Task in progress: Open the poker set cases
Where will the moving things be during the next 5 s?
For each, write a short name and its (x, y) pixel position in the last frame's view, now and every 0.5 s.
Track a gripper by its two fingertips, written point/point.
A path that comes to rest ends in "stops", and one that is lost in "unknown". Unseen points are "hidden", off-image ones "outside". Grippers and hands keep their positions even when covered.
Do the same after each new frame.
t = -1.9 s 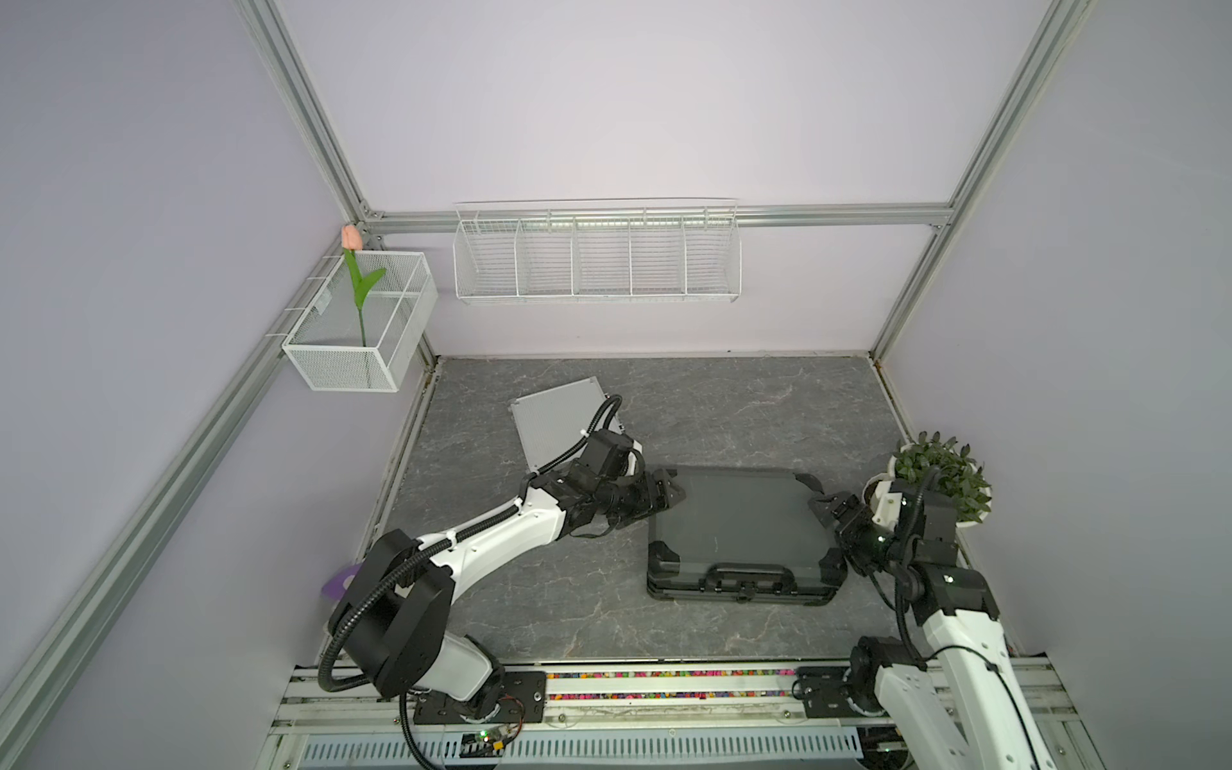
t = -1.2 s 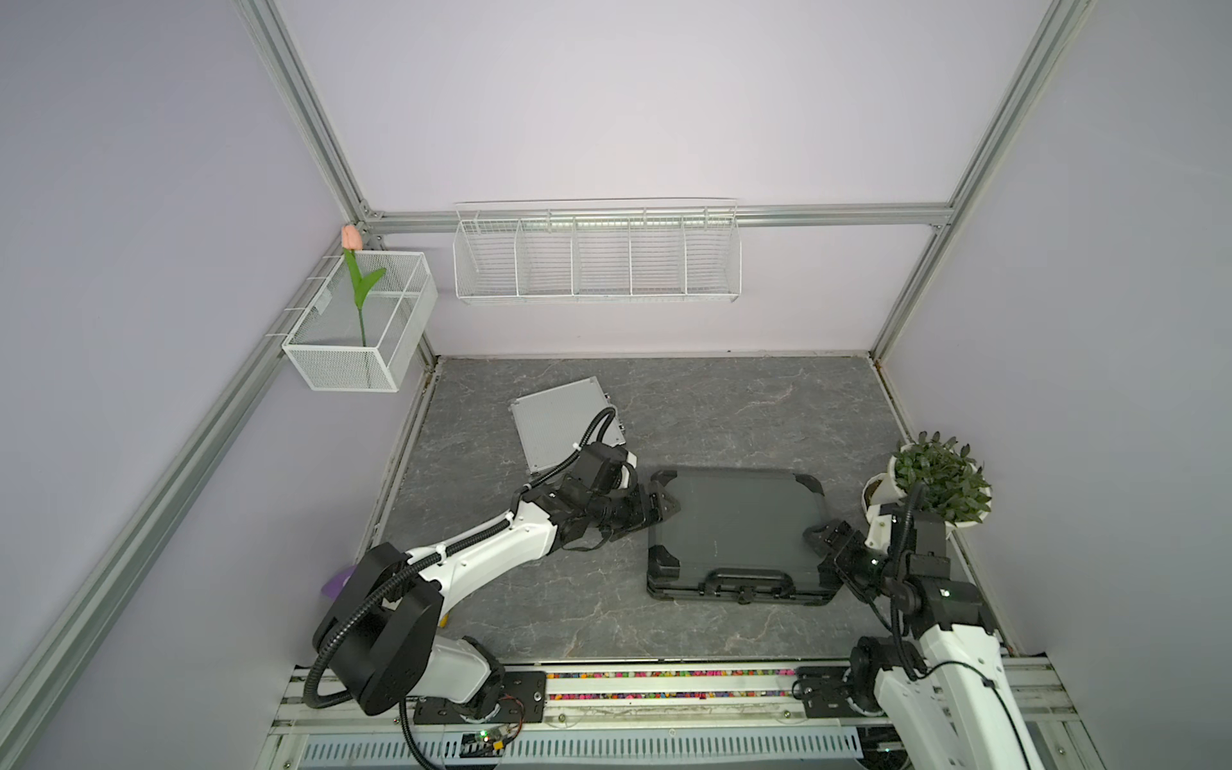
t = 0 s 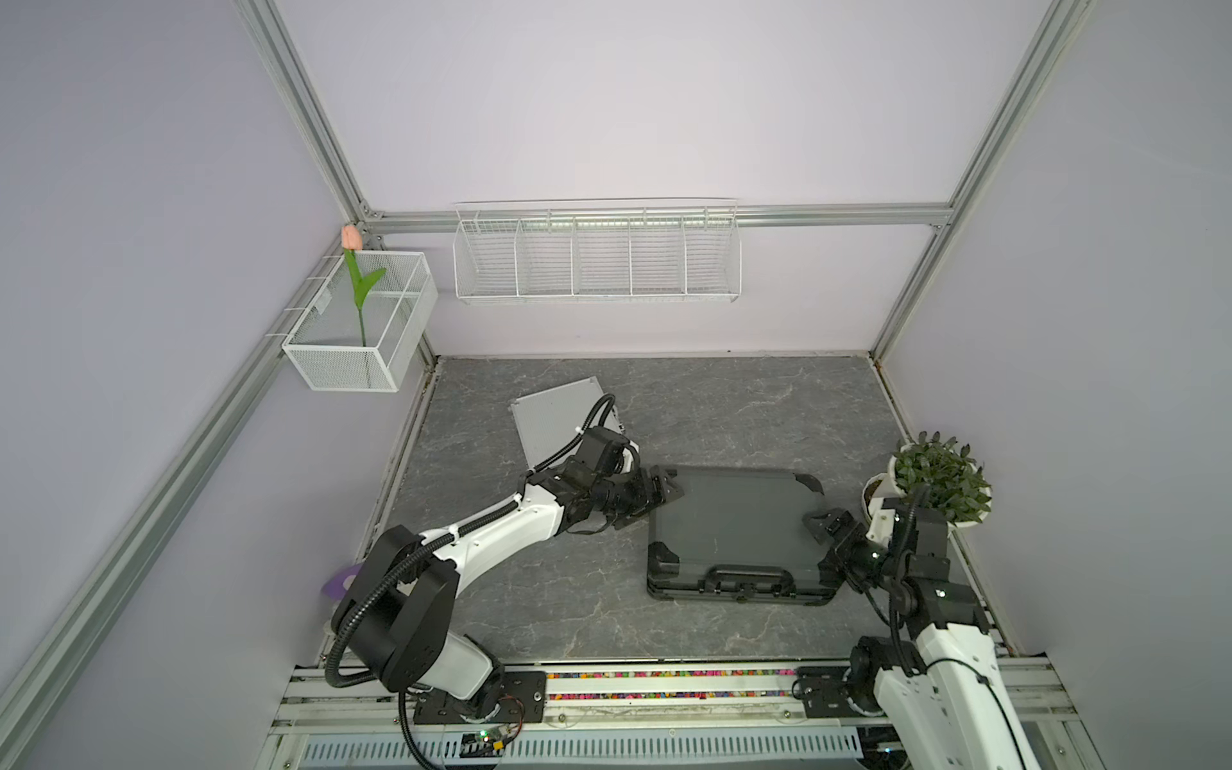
robot's left gripper: (651, 511)/(683, 493) (636, 459)/(675, 463) (623, 488)/(650, 534) (661, 532)/(656, 588) (675, 545)/(666, 596) (669, 541)/(667, 590) (667, 538)/(664, 582) (667, 527)/(667, 566) (663, 508)/(670, 547) (662, 495)/(672, 535) (661, 467)/(675, 507)
robot's right gripper: (804, 518)/(829, 552) (808, 511)/(838, 542) (809, 527)/(842, 559) (806, 538)/(838, 573) (806, 533)/(836, 571) (800, 527)/(825, 566) (800, 526)/(824, 566) (800, 523)/(824, 561) (807, 509)/(832, 544) (817, 496)/(845, 527) (833, 470)/(864, 501)

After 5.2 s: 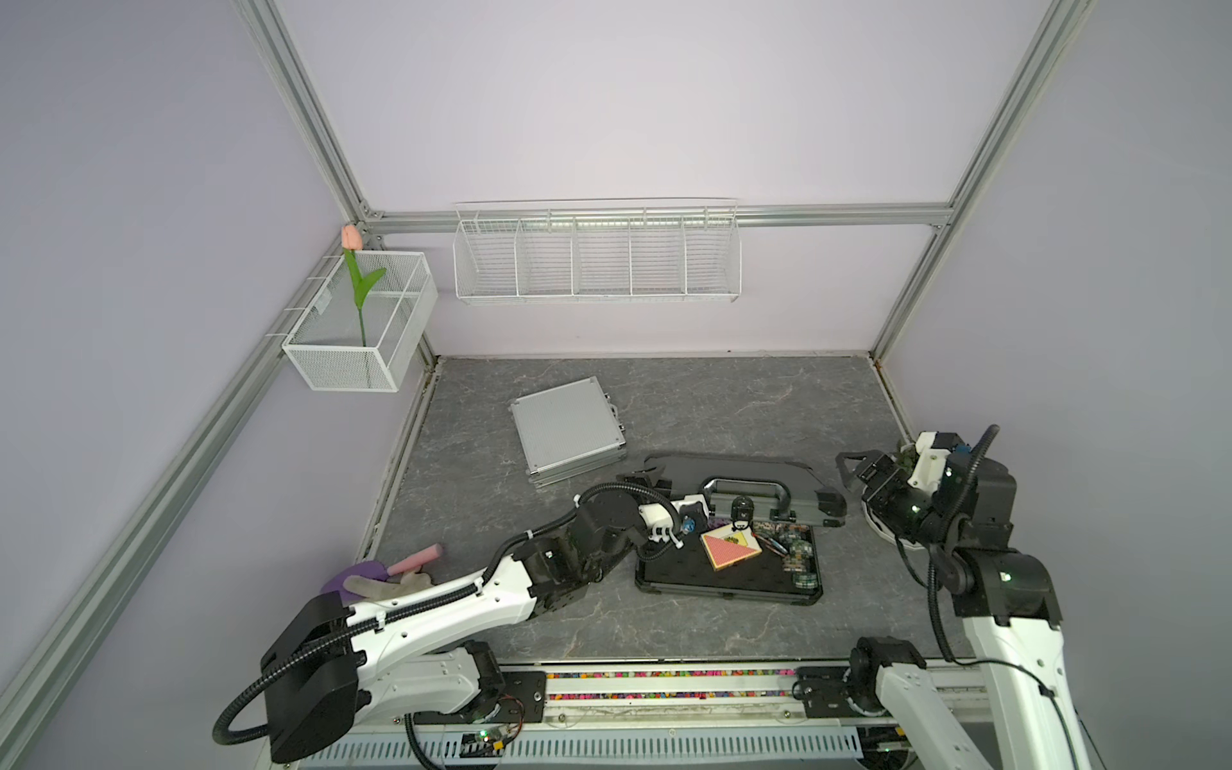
large black poker case: (732, 527) (733, 527) (733, 526) (735, 515) (735, 504) (738, 498) (744, 496) (753, 498) (764, 505) (775, 508) (784, 507)
robot's left gripper: (662, 465)/(676, 506) (659, 451)/(676, 492) (661, 431)/(682, 469) (664, 413)/(689, 447) (669, 396)/(696, 427) (669, 386)/(698, 414) (676, 383)/(705, 409) (683, 386)/(711, 409) (688, 396)/(717, 415) (694, 392)/(722, 408) (709, 386)/(735, 402)
robot's right gripper: (839, 456)/(871, 487) (841, 445)/(874, 477) (842, 436)/(879, 467) (849, 426)/(891, 454) (851, 425)/(894, 454) (847, 424)/(889, 450) (835, 427)/(874, 449) (829, 429)/(868, 451) stops

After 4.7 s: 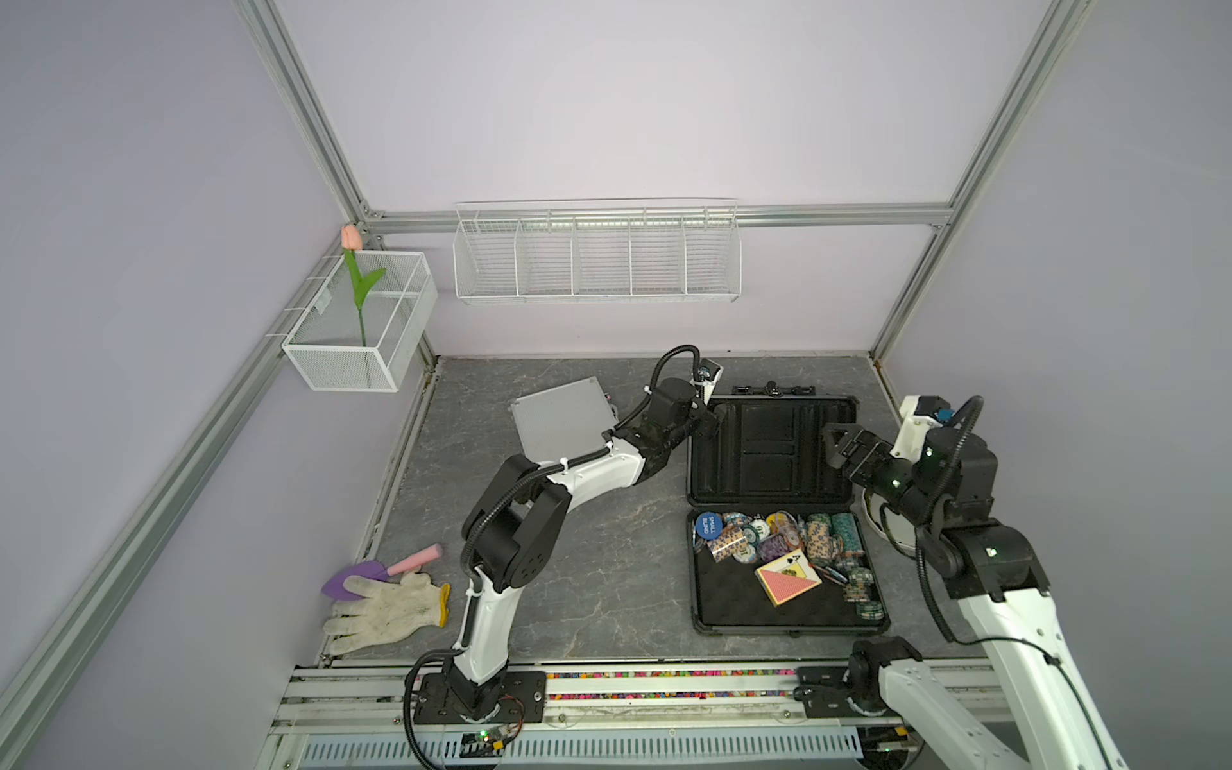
small silver poker case: (568, 429) (568, 429) (568, 429) (568, 429) (568, 429) (568, 429) (568, 429) (568, 429) (567, 430) (563, 437) (554, 457)
robot's left gripper: (702, 389)/(729, 406) (711, 385)/(737, 400) (711, 384)/(737, 400) (702, 384)/(737, 400) (681, 364)/(724, 380) (662, 353)/(709, 369) (520, 384)/(565, 368) (505, 423)/(536, 402) (518, 441)/(544, 422) (519, 444)/(545, 426) (507, 439)/(537, 424)
robot's right gripper: (826, 427)/(865, 449) (825, 425)/(864, 447) (823, 424)/(862, 446) (827, 424)/(866, 444) (827, 428)/(864, 448) (800, 442)/(837, 458) (659, 430)/(704, 424) (601, 416)/(635, 413) (592, 431)/(624, 428) (586, 451)/(615, 447) (553, 518)/(583, 503)

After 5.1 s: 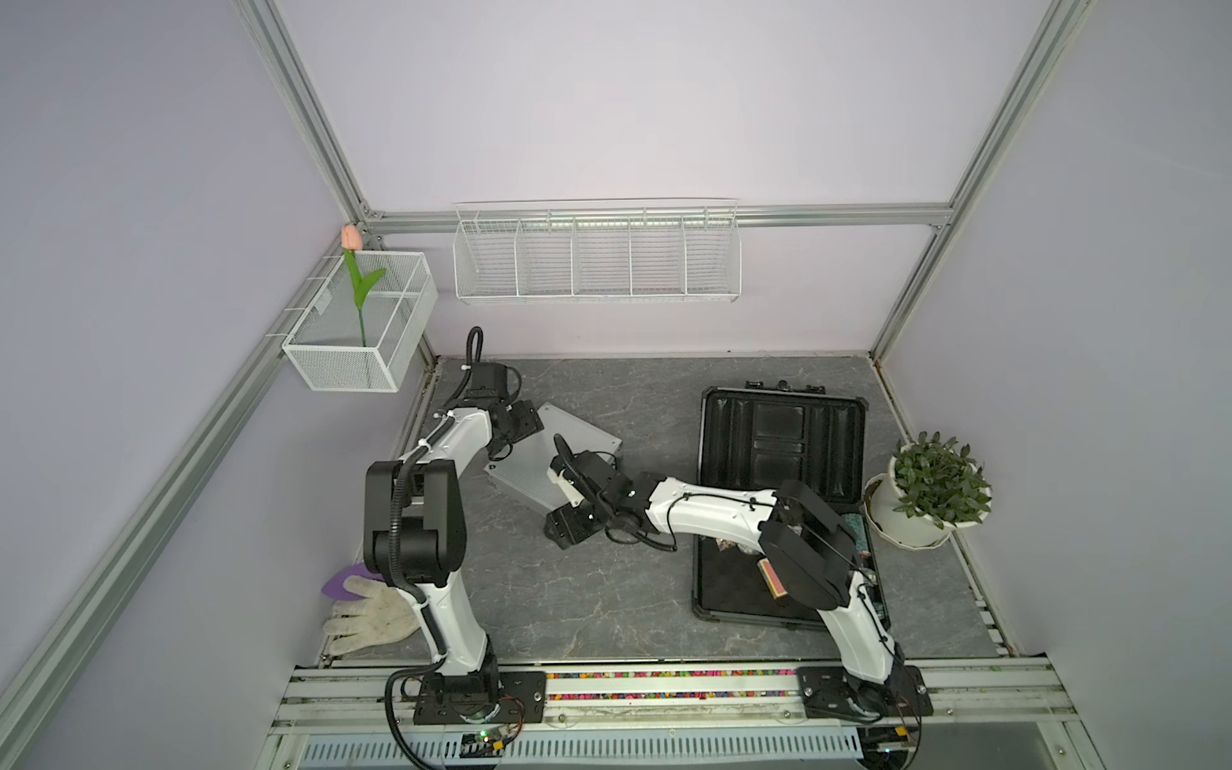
small silver poker case: (552, 460) (552, 464) (556, 464) (554, 474) (558, 487) (563, 497) (572, 494) stops
robot's left gripper: (508, 439)/(539, 422) (479, 432)/(516, 409) (497, 507)/(530, 478) (513, 506)/(542, 477) (510, 502)/(540, 474) (510, 499)/(540, 473) (526, 505)/(555, 479) (527, 503)/(556, 477) (525, 524)/(555, 498) stops
robot's right gripper: (547, 531)/(576, 514) (576, 470)/(609, 455) (578, 447)/(610, 436) (579, 473)/(610, 463) (586, 513)/(616, 499) (593, 536)/(624, 523) (601, 509)/(632, 501) (614, 502)/(653, 491) (602, 550)/(633, 538) (592, 547)/(620, 538) (597, 547)/(617, 543)

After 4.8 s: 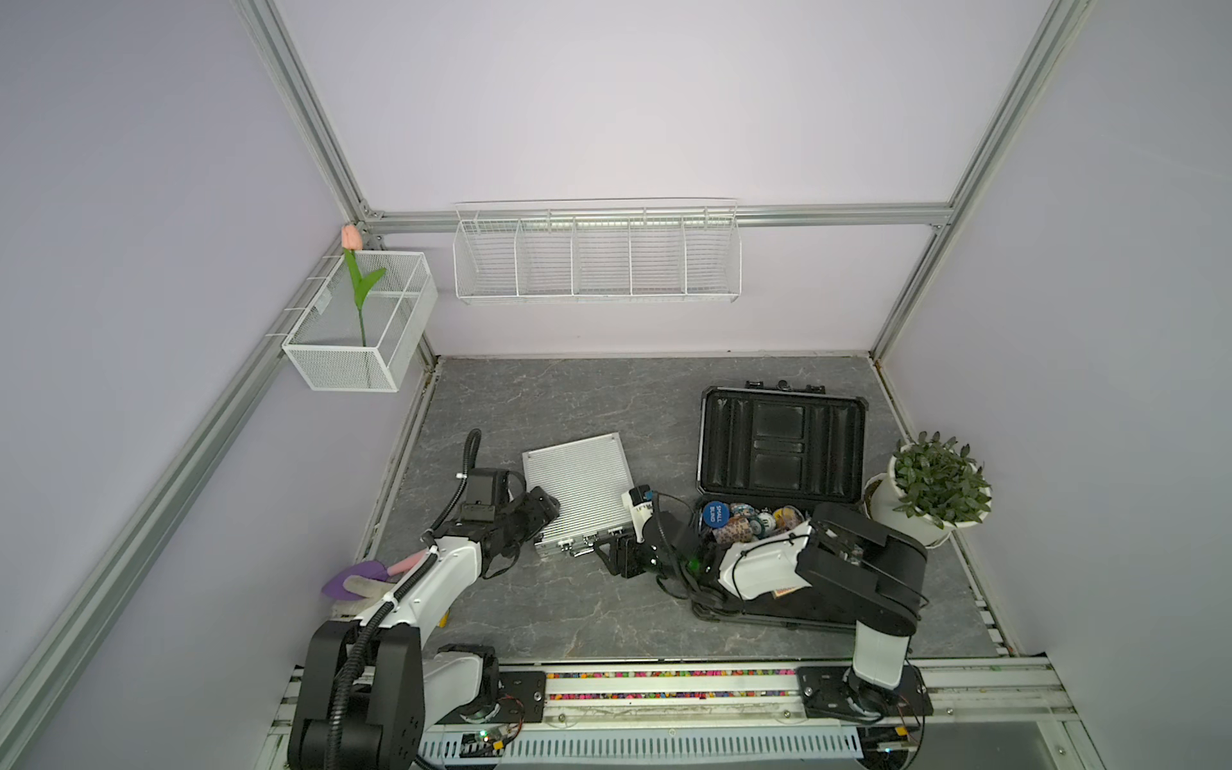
small silver poker case: (579, 491) (579, 491) (579, 491) (580, 491) (586, 491) (594, 491) stops
robot's left gripper: (528, 531)/(557, 505) (529, 529)/(558, 503) (531, 526)/(559, 500) (532, 523)/(560, 498) (530, 521)/(558, 496) (523, 465)/(563, 466) (571, 500)/(591, 543) (593, 526)/(596, 567) (594, 529)/(596, 560) (592, 525)/(594, 550) (592, 527)/(594, 545)
robot's right gripper: (594, 546)/(617, 539) (598, 549)/(615, 545) (598, 545)/(612, 543) (601, 543)/(609, 544) (605, 542)/(609, 543) (618, 541)/(621, 543) (620, 527)/(623, 529) stops

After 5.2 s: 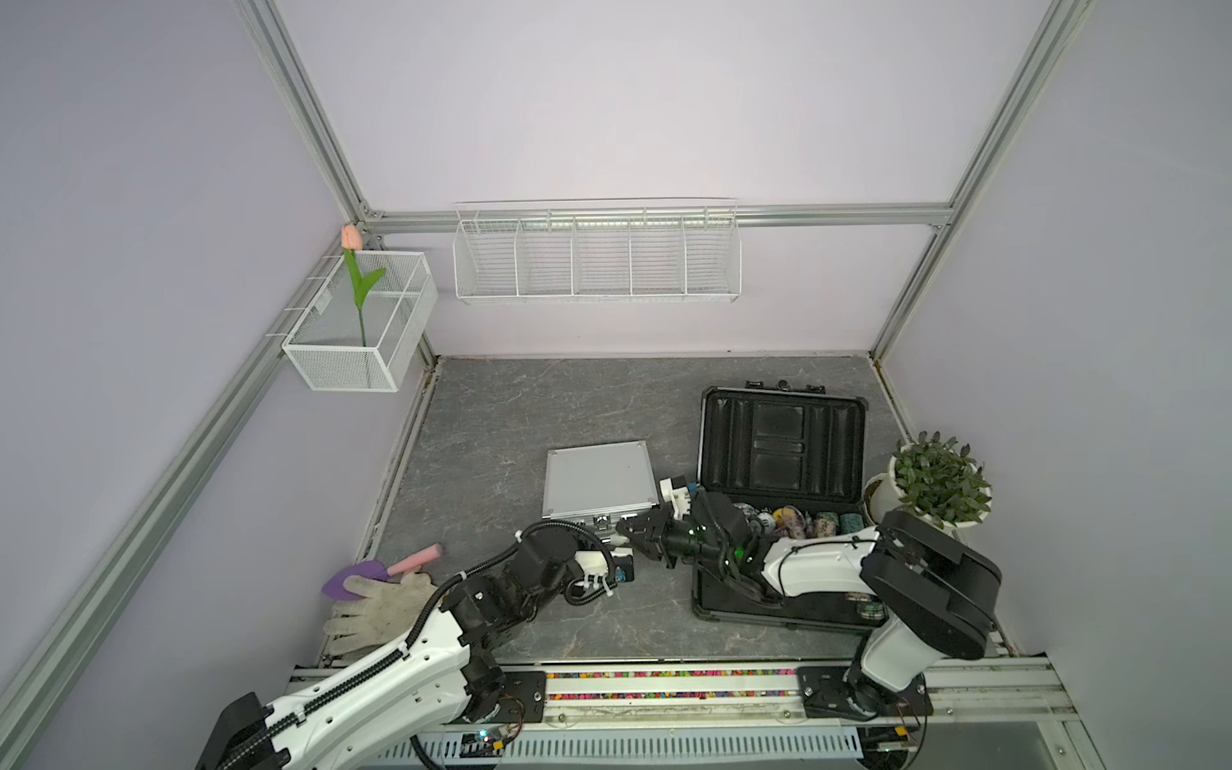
robot's right gripper: (616, 526)/(618, 530) (614, 524)/(616, 528) (618, 525)/(620, 529) (617, 521)/(617, 526) (619, 521)/(621, 534) (640, 521)/(649, 529) (652, 541)/(667, 505) (621, 549)/(625, 512) (607, 542)/(608, 519) (606, 538)/(607, 525) (605, 537)/(606, 529)

